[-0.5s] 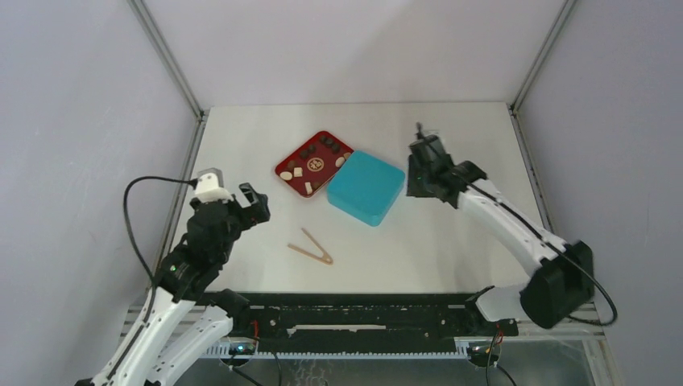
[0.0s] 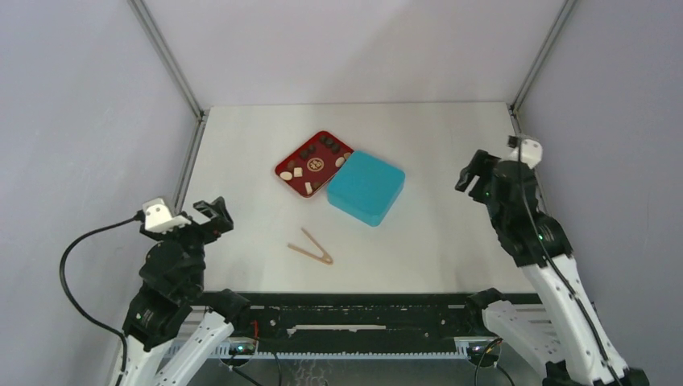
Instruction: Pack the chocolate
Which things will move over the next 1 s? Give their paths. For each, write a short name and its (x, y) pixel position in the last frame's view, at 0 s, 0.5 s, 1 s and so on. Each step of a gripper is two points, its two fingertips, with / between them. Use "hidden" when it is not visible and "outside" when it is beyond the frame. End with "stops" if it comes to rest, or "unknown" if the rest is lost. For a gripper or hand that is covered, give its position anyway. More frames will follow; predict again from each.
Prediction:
robot's left gripper: (185, 210)/(219, 197) (169, 215)/(201, 198) (164, 216)/(196, 198)
robot's right gripper: (465, 171)/(492, 179) (496, 186)/(529, 202) (499, 185)/(532, 201)

